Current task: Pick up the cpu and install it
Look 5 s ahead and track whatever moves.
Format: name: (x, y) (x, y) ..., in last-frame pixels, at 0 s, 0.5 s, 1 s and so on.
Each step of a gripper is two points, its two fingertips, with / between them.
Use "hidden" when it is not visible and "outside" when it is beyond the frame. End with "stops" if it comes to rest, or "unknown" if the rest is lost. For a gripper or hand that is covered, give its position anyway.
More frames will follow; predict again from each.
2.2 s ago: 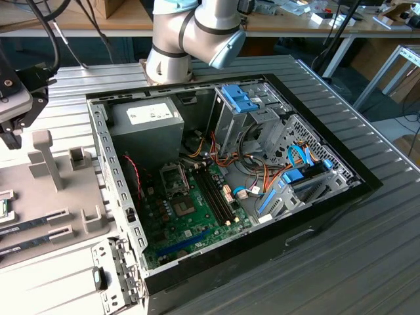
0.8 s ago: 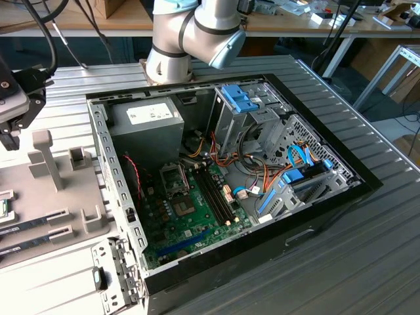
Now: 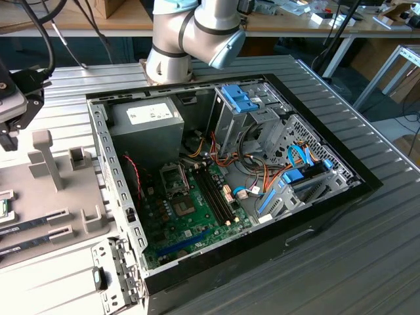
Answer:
gripper: (12, 147)/(11, 147) (11, 147)/(11, 147) (10, 147)/(10, 147) (9, 148)/(9, 148) (8, 148)/(8, 148) (8, 148)/(7, 148) (7, 149)/(7, 149) (6, 149)/(6, 149) (7, 150)/(6, 150) stops

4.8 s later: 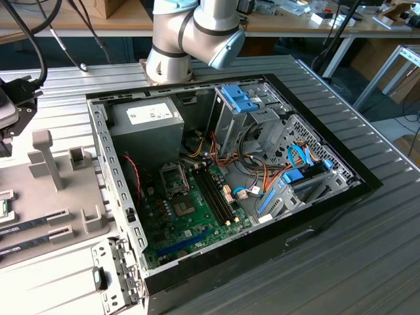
gripper: (6, 153)/(6, 153) (2, 154)/(2, 154) outside outside outside outside outside outside outside (5, 157)/outside (5, 157)/outside

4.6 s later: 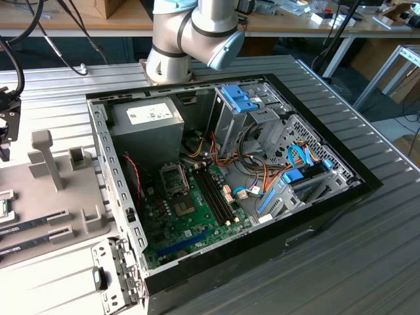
gripper: (5, 157)/outside (5, 157)/outside (4, 159)/outside (5, 162)/outside (6, 166)/outside (6, 166)/outside (6, 167)/outside stops

